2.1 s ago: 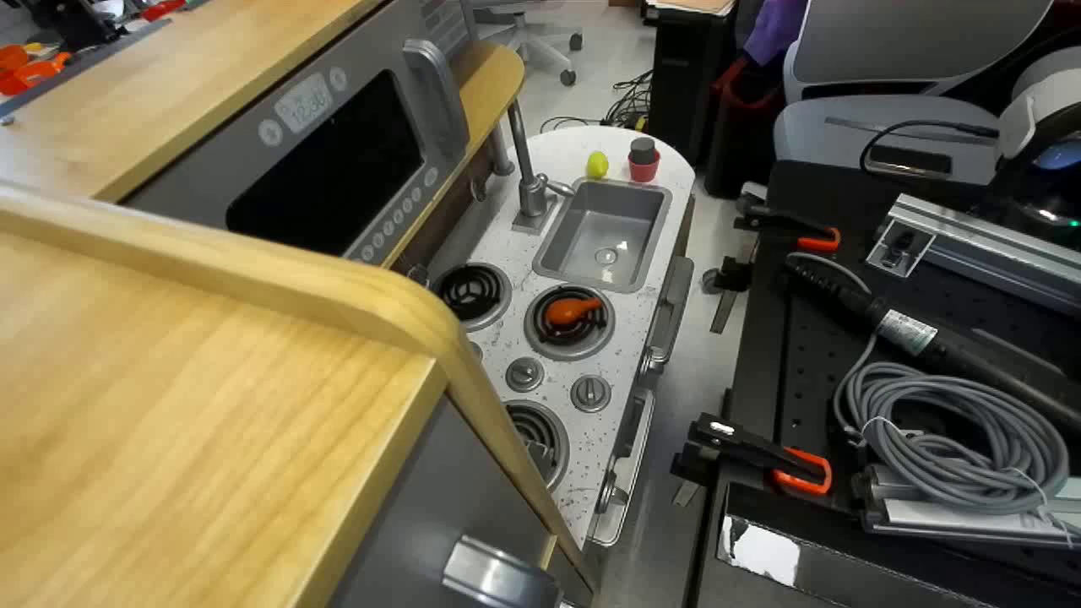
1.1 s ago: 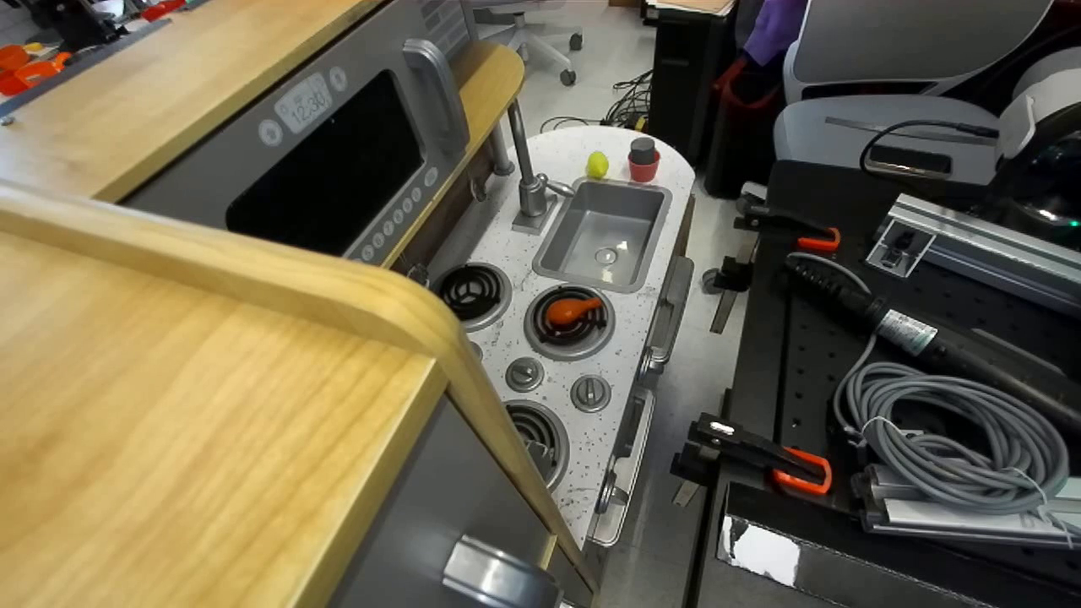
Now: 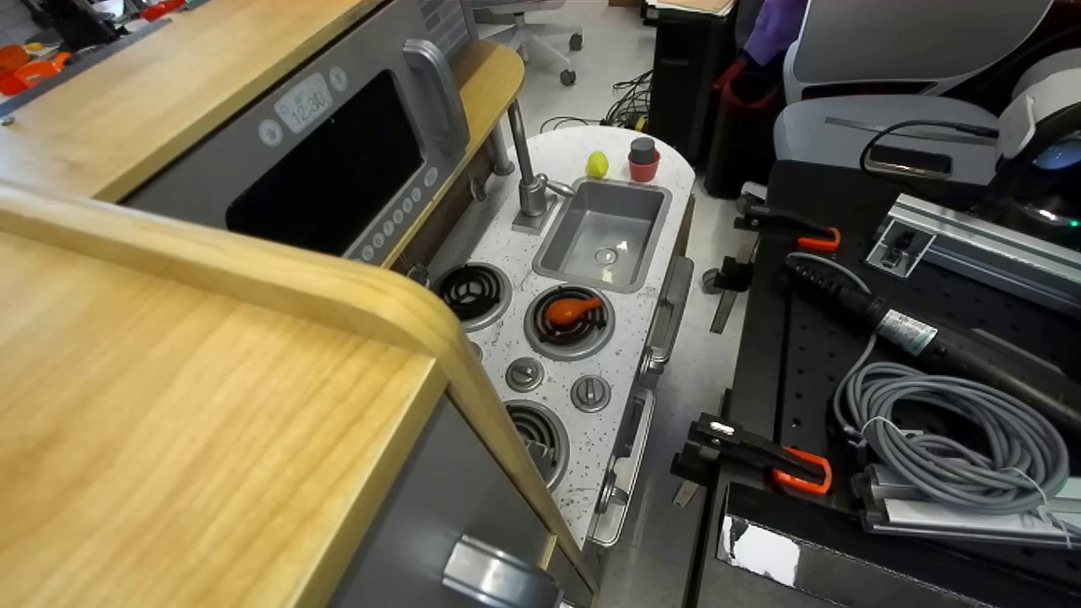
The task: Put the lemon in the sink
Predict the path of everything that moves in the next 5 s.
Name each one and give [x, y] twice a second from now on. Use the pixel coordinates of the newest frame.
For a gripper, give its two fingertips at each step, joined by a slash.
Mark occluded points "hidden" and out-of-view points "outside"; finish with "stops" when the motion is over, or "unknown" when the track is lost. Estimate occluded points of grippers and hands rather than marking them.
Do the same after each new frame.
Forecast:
gripper: outside outside outside outside outside/[750, 25] [760, 7]/[726, 51] [742, 53]/[703, 87] [702, 78]/[664, 109] [660, 97]/[623, 125] [633, 114]/[599, 142] [625, 118]/[592, 145]

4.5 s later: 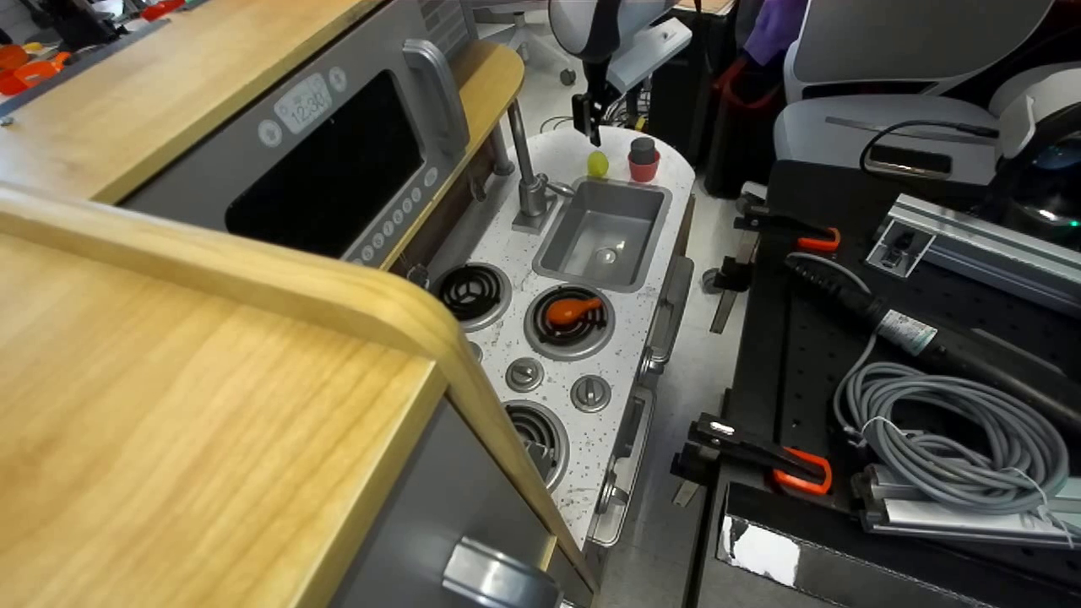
yellow toy lemon: [598, 164] [598, 164] [598, 164] [598, 164] [599, 162] [593, 160] [582, 158] [593, 171] [615, 201] [620, 233] [626, 255]
gripper: [631, 114]/[598, 142] [625, 119]/[592, 146] [620, 138]/[585, 162] [619, 154]/[584, 178] [616, 165]/[591, 182] [603, 173]/[599, 177] [579, 177]/[577, 179] [595, 192]/[593, 195] [624, 222]/[623, 226] [620, 250]/[619, 253] [634, 273]/[631, 277]

